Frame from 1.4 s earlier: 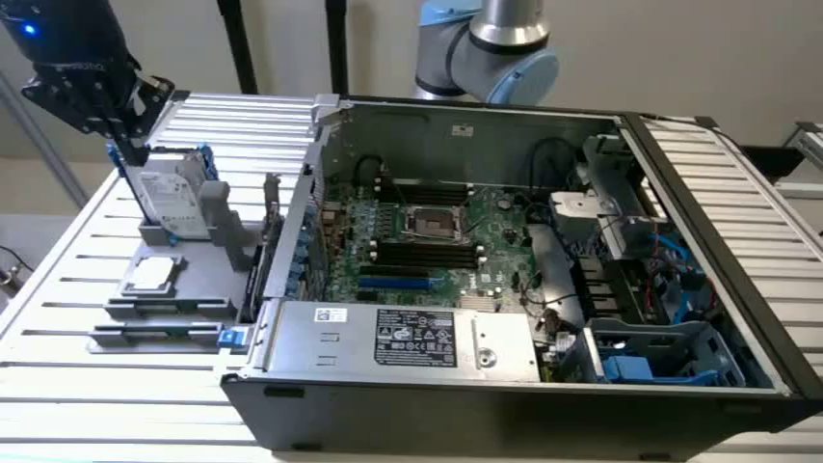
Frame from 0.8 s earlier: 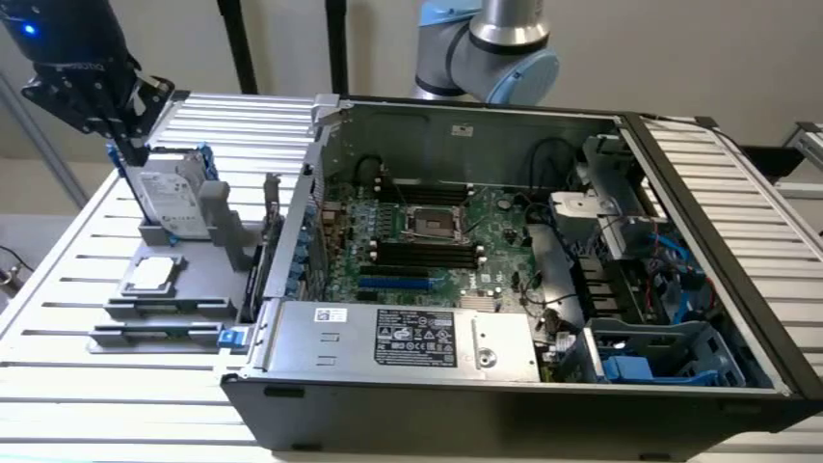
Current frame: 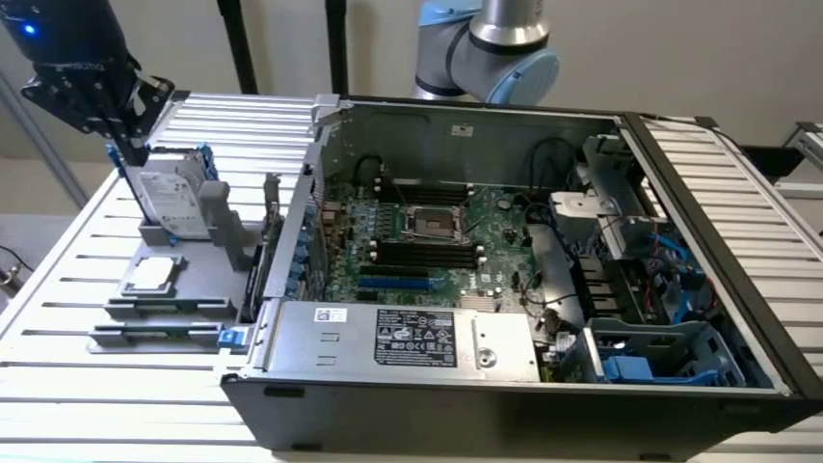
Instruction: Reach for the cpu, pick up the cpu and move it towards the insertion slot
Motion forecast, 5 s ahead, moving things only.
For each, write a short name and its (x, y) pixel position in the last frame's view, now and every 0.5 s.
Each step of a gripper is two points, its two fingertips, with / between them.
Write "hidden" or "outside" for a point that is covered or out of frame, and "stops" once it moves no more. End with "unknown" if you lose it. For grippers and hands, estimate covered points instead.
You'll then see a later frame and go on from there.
black two-finger gripper: (132, 165)/(140, 163) (124, 169)/(132, 168) (116, 173)/(124, 172) (108, 177)/(116, 176) (101, 181)/(110, 180) (96, 182)/(107, 181) (92, 183)/(105, 183) (87, 184)/(102, 185) (81, 186)/(103, 187) (73, 188)/(114, 189) (68, 192)/(125, 193)

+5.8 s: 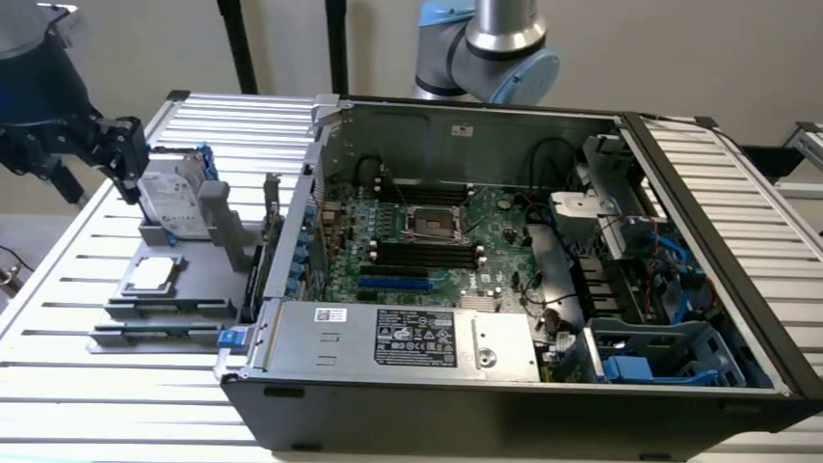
black two-finger gripper: (76, 202)/(132, 203) (81, 207)/(136, 209) (86, 213)/(140, 215) (90, 218)/(144, 221) (94, 224)/(146, 226) (97, 229)/(149, 231) (101, 235)/(151, 236) (104, 240)/(154, 241) (107, 245)/(157, 247) (111, 251)/(160, 252) (114, 257)/(163, 258)

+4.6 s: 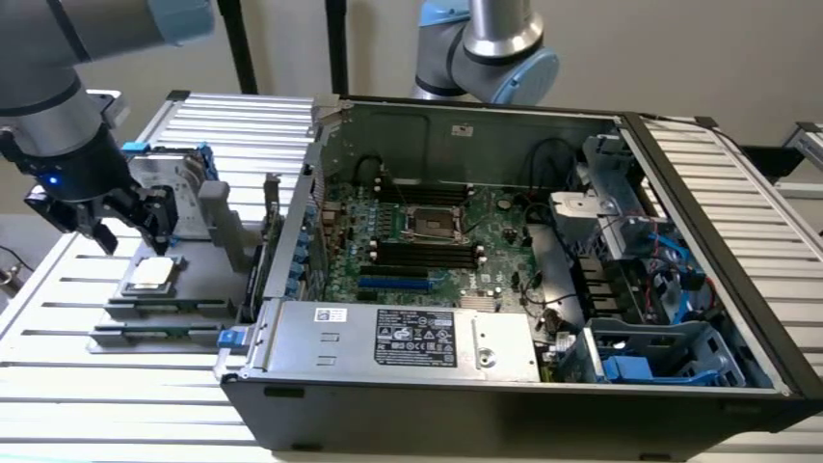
black two-finger gripper: (112, 252)/(161, 253) (115, 258)/(163, 259) (118, 262)/(165, 264) (120, 266)/(167, 267) (122, 269)/(169, 270) (124, 272)/(171, 273) stops

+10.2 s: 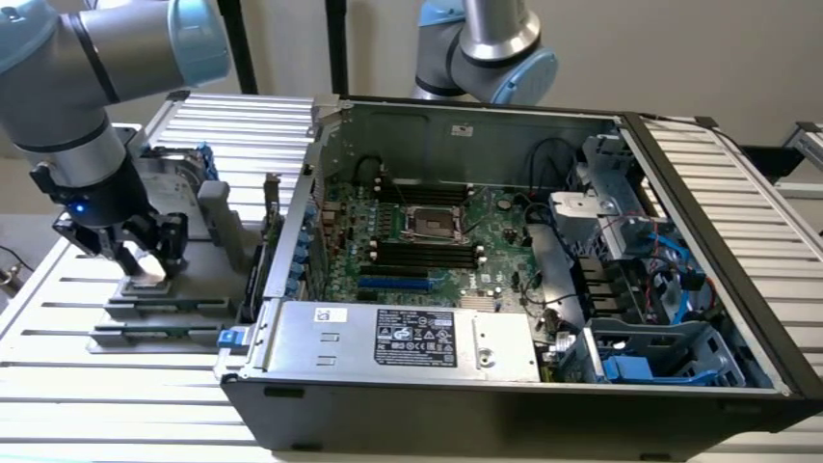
silver square CPU: (150, 270) (144, 262) (138, 251) (135, 239) (135, 226) (139, 213) (151, 200) (166, 187) (184, 175) (203, 167) (226, 162)
black two-finger gripper: (132, 274)/(170, 275) (126, 266)/(166, 268) (120, 256)/(161, 256) (116, 244)/(159, 245) (116, 231)/(160, 232) (120, 218)/(165, 219) (130, 204)/(177, 205) (144, 189)/(192, 191) (161, 178)/(210, 181) (180, 171)/(230, 172) (202, 165)/(252, 168)

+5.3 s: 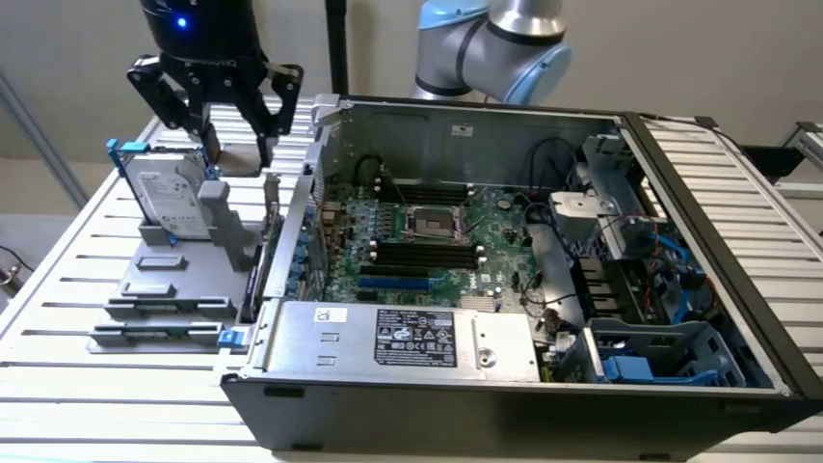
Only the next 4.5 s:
silver square CPU: (239, 159) (263, 159) (286, 158) (309, 158) (332, 157) (355, 157) (377, 156) (394, 152) (410, 147) (422, 141)
black two-finger gripper: (215, 162)/(265, 165) (238, 161)/(288, 164) (260, 161)/(312, 163) (283, 161)/(335, 163) (306, 161)/(358, 163) (329, 161)/(381, 163) (352, 161)/(403, 163) (370, 157)/(419, 159) (386, 152)/(433, 155) (399, 146)/(445, 149)

